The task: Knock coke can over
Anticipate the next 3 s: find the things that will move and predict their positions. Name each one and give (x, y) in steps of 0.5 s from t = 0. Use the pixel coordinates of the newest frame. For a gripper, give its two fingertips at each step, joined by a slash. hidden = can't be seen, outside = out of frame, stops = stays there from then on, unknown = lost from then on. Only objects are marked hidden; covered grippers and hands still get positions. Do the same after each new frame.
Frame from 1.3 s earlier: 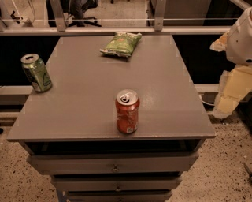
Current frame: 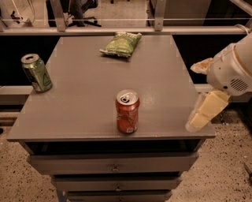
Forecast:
red coke can: (127, 112) (127, 112) (127, 112) (126, 110) (122, 105) (114, 94) (107, 84)
robot gripper: (189, 129)/(191, 68) (163, 134)/(169, 78) (141, 137)/(149, 83) (125, 135)/(136, 83) (116, 122)/(130, 75) (109, 107)/(129, 66) (102, 92)/(128, 57)

